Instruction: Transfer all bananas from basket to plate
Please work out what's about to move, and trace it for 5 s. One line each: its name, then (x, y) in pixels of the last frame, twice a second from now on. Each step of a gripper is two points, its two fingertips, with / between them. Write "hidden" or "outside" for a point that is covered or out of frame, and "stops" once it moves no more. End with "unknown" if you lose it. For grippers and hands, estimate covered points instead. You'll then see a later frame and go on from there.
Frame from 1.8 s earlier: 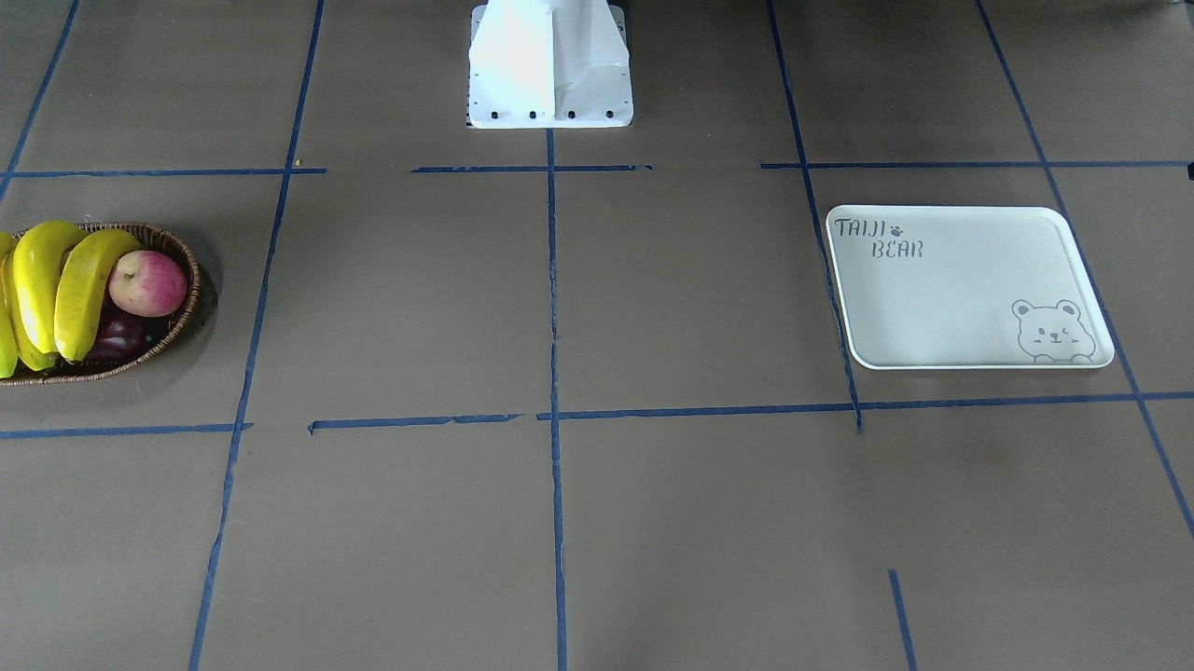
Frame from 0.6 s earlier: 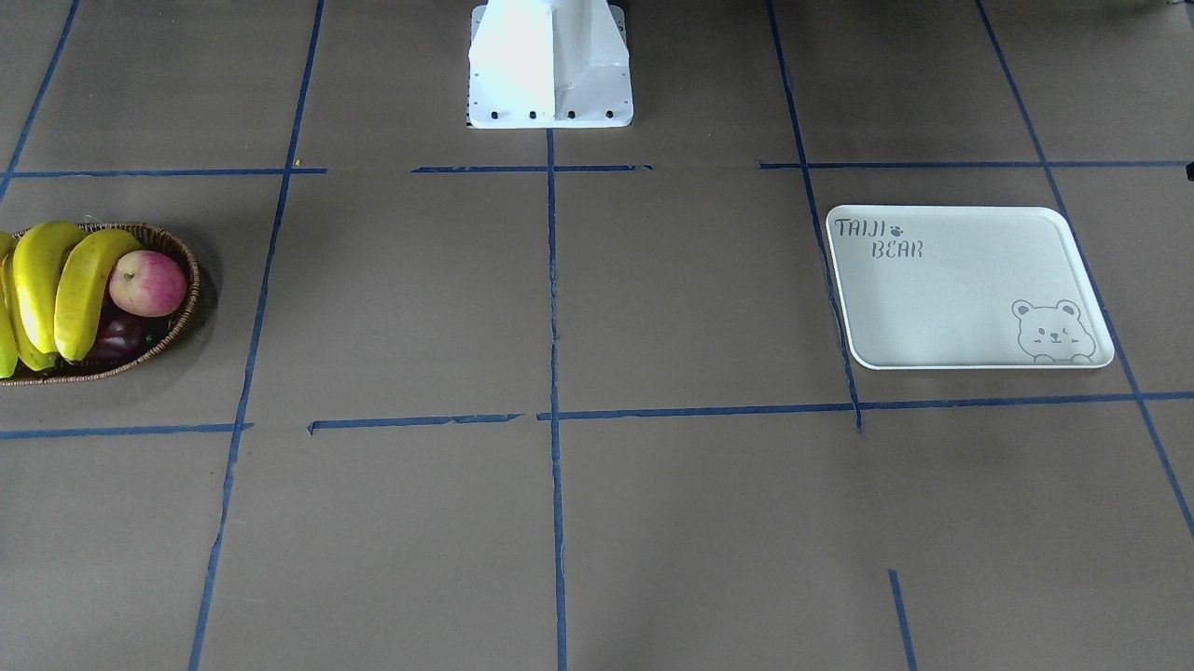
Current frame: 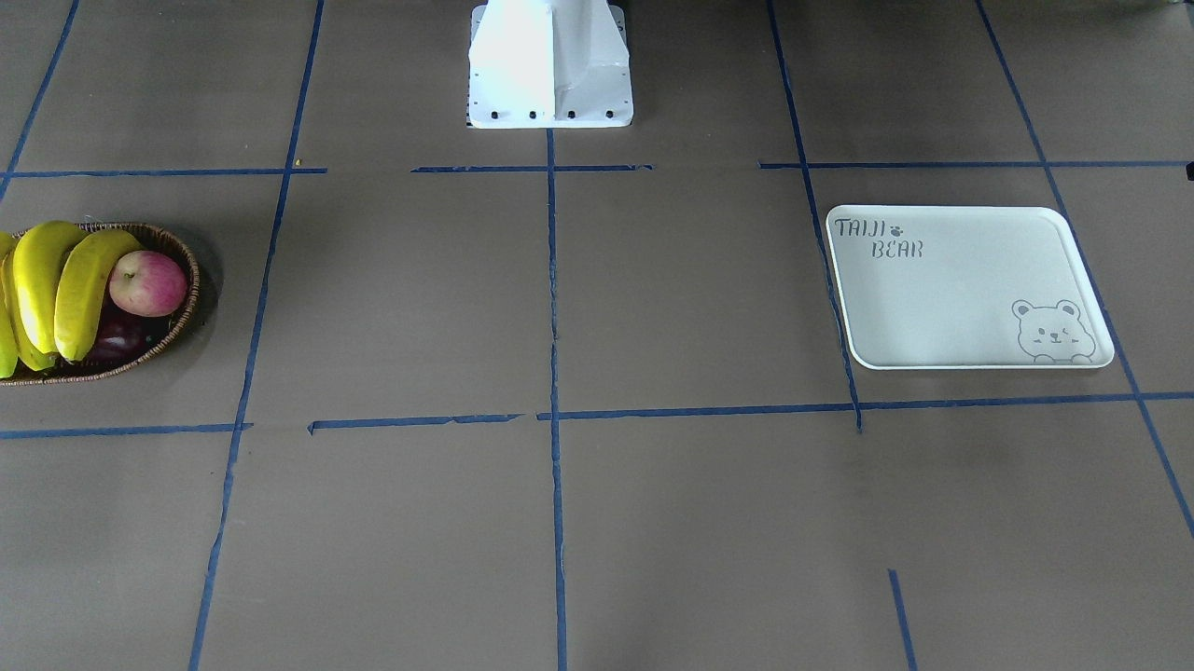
yellow banana: (84, 289) (84, 289) (84, 289) (84, 289) (83, 290) (82, 291) (81, 292) (113, 291) (178, 287) (244, 283) (341, 258)
robot's left gripper: outside/(1190, 175) outside/(1191, 175) outside/(1190, 176) outside/(1190, 176) outside/(1190, 176) outside/(1190, 176) outside/(1190, 176) outside/(1190, 176) outside/(1192, 176) outside (1191, 253)/(1119, 231)
robot's right gripper: outside (79, 222)/outside (119, 238)/(46, 237) (128, 247)/(65, 245) (136, 247)/(78, 246) (132, 249)/(79, 248) (122, 252)/(87, 251) (133, 244)/(102, 244) (163, 228)/(133, 231) (256, 233)/(227, 242) (371, 215)/(344, 226)

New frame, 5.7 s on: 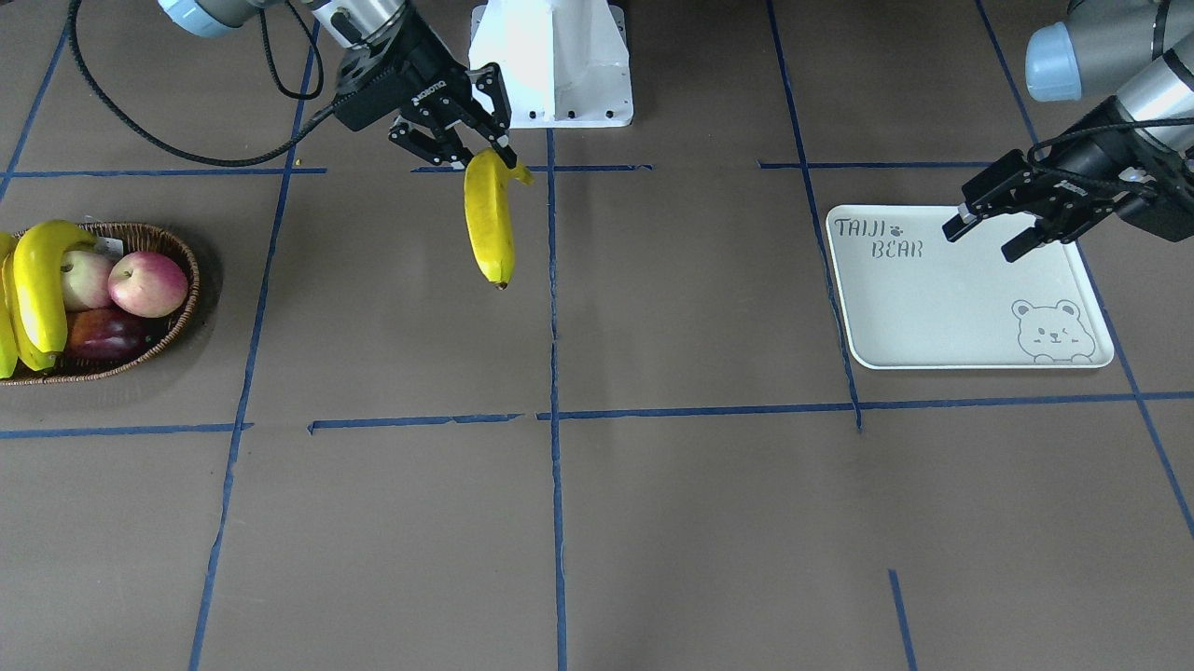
yellow banana: (489, 214) (565, 186) (601, 186) (622, 188) (631, 188) (632, 188) (633, 188) (638, 190) (654, 200) (727, 219) (850, 246)
robot's left gripper: (1008, 256)/(952, 237) (888, 241)/(836, 217) (773, 209)/(721, 174) (701, 199)/(649, 167) (655, 202)/(605, 174) (637, 201)/(597, 182) (622, 198)/(604, 190) (625, 200)/(607, 192) (646, 214)/(629, 208) (743, 261)/(728, 261) (881, 279)/(869, 285)
robot's right gripper: (510, 166)/(484, 179) (586, 137)/(563, 156) (624, 136)/(602, 156) (643, 136)/(620, 156) (648, 133)/(625, 153) (648, 131)/(626, 151) (648, 131)/(626, 151) (655, 115)/(607, 156) (644, 116)/(591, 161) (580, 139)/(527, 176) (513, 194)/(451, 216)

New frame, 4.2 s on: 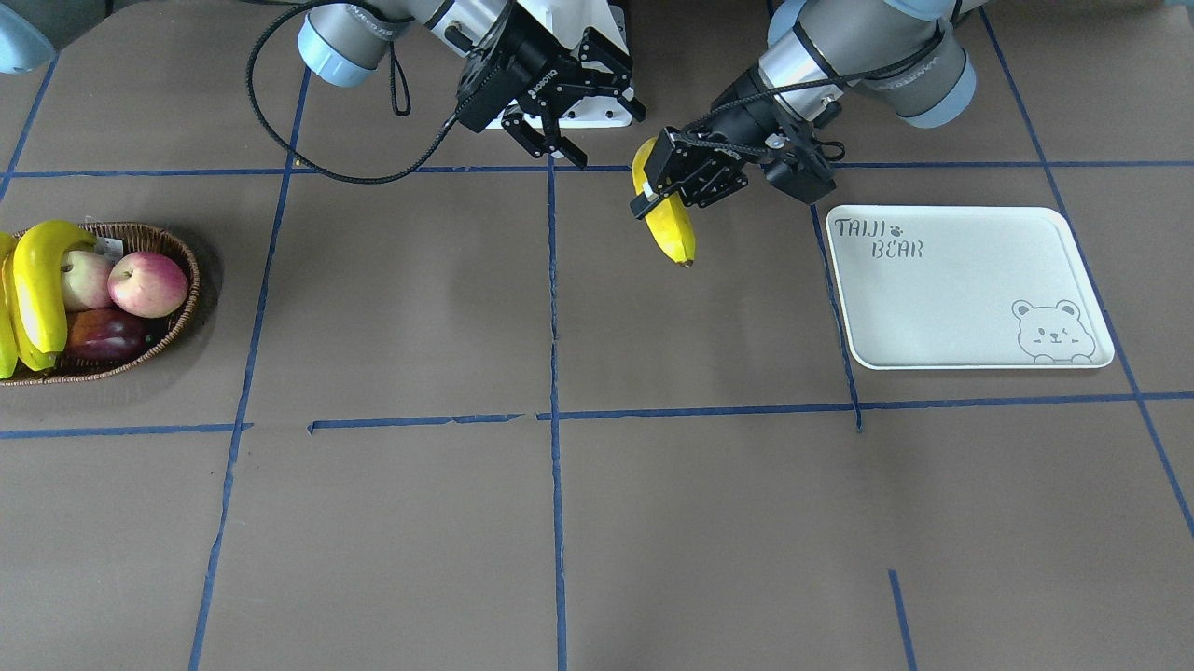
yellow banana: (662, 205) (786, 232) (909, 259) (1015, 283) (1039, 294) (1058, 302) stops
robot's left gripper: (682, 236)/(666, 232) (813, 273)/(800, 276) (932, 284)/(920, 292) (1030, 307)/(1016, 315) (1074, 315)/(1061, 323) (1073, 311)/(1056, 320) (1100, 277)/(1061, 287) (1099, 263)/(1058, 257) (1093, 259)/(1052, 247) stops
robot's right gripper: (617, 124)/(564, 166) (549, 170)/(492, 198) (476, 208)/(412, 227) (349, 228)/(280, 246) (270, 237)/(199, 257) (265, 237)/(193, 257) (244, 239)/(170, 258) (146, 226)/(67, 247) (84, 209)/(5, 228) (67, 222)/outside (71, 231)/outside

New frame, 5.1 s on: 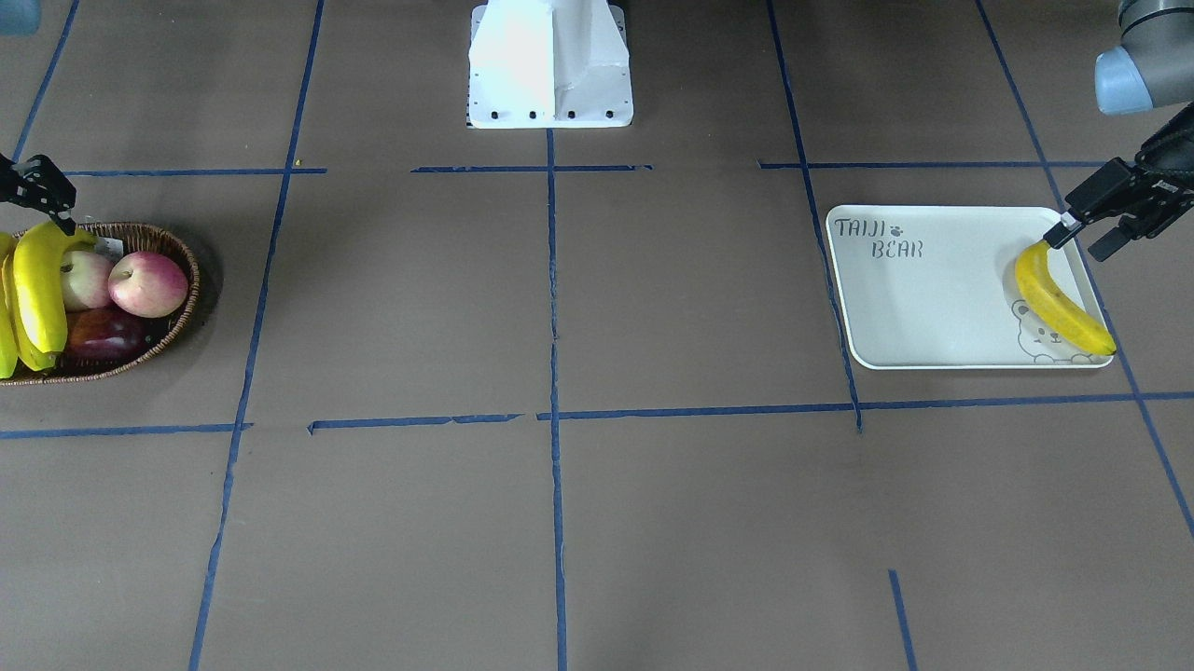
yellow banana: (39, 281) (39, 281) (41, 282) (46, 286) (70, 282) (106, 273) (149, 265) (290, 268) (430, 272) (493, 268) (534, 260)
robot's left gripper: (1092, 257)/(1050, 245) (1092, 256)/(1050, 243) (1092, 255)/(1051, 242) (1093, 255)/(1051, 242) (1093, 256)/(1051, 243) (1093, 257)/(1051, 245) (1088, 257)/(1046, 244) (1019, 268)/(976, 247) (883, 267)/(841, 244) (788, 273)/(746, 250) (669, 256)/(624, 230)
robot's right gripper: (72, 231)/(2, 243) (85, 234)/(19, 245) (91, 237)/(27, 249) (83, 244)/(39, 251) (79, 246)/(47, 252) (97, 226)/(66, 235) (183, 222)/(154, 234) (332, 225)/(306, 238) (450, 227)/(424, 242) (527, 220)/(501, 234) (577, 210)/(551, 223)

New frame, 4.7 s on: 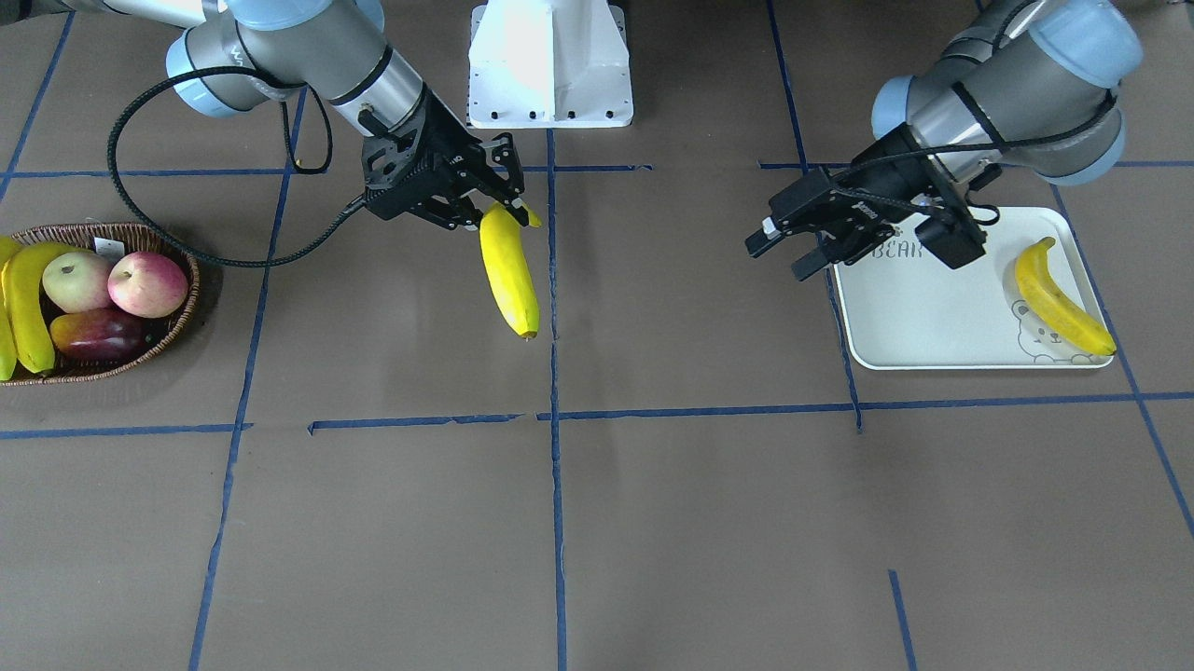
yellow banana: (507, 267) (546, 257) (585, 248) (599, 245) (605, 243) (635, 245) (692, 252) (748, 259) (910, 265) (1002, 281) (1028, 293)
robot's left gripper: (751, 270)/(709, 248) (641, 250)/(595, 223) (612, 243)/(564, 216) (595, 246)/(557, 225) (587, 246)/(566, 236) (592, 249)/(572, 239) (632, 262)/(611, 258) (757, 277)/(740, 282) (908, 285)/(894, 294) (1004, 297)/(992, 307) (1024, 311)/(1012, 323)
robot's right gripper: (543, 217)/(517, 230) (590, 206)/(563, 219) (608, 194)/(581, 208) (616, 188)/(589, 202) (617, 187)/(590, 201) (630, 168)/(567, 202) (597, 145)/(536, 183) (478, 180)/(417, 209) (343, 231)/(279, 255) (212, 248)/(143, 272) (166, 246)/(94, 272)

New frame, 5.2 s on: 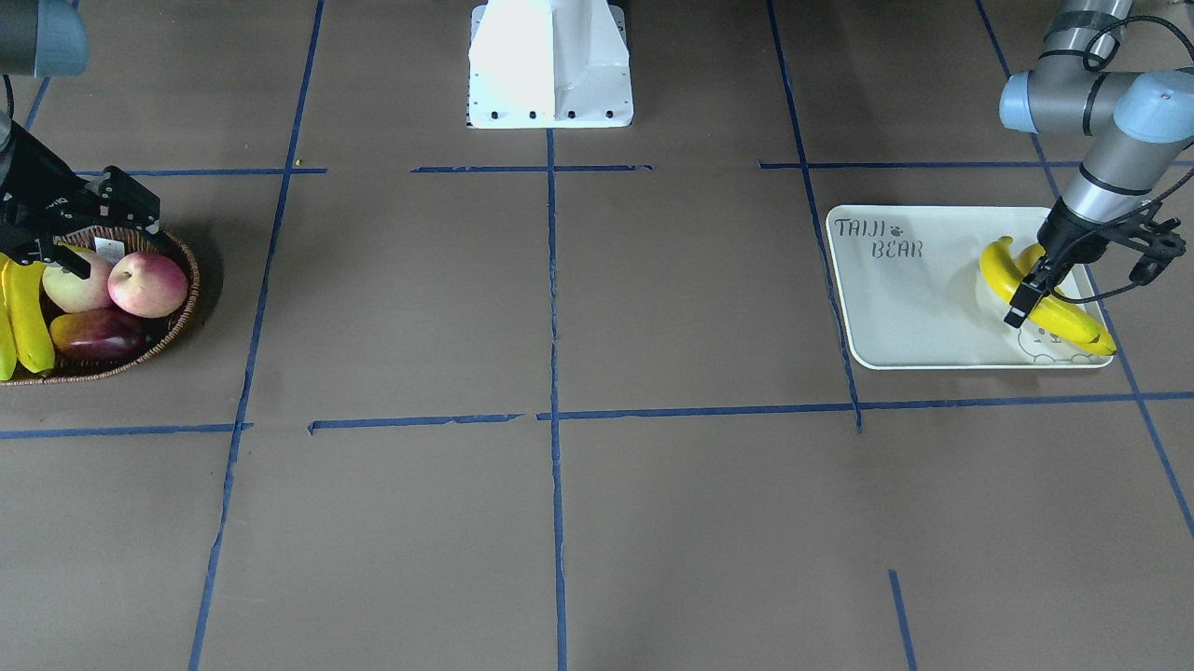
yellow banana: (2, 308) (2, 308) (2, 308) (2, 308) (2, 308) (2, 308) (2, 311) (4, 312) (9, 308) (12, 301) (24, 281)
robot's left gripper: (1024, 313)/(1012, 325) (1047, 288)/(1019, 308) (1072, 273)/(1038, 283) (1031, 266)/(993, 269) (1022, 264)/(984, 267) (1021, 264)/(982, 266) (1020, 264)/(982, 266) (1021, 264)/(982, 266) (1020, 264)/(981, 266) (1003, 260)/(965, 255) (896, 265)/(856, 248)
robot's right gripper: (165, 246)/(93, 271) (162, 246)/(91, 271) (120, 239)/(47, 265) (40, 231)/outside outside (12, 252)/outside (27, 260)/outside (30, 271)/outside (28, 270)/outside (16, 249)/outside (46, 231)/(18, 243)

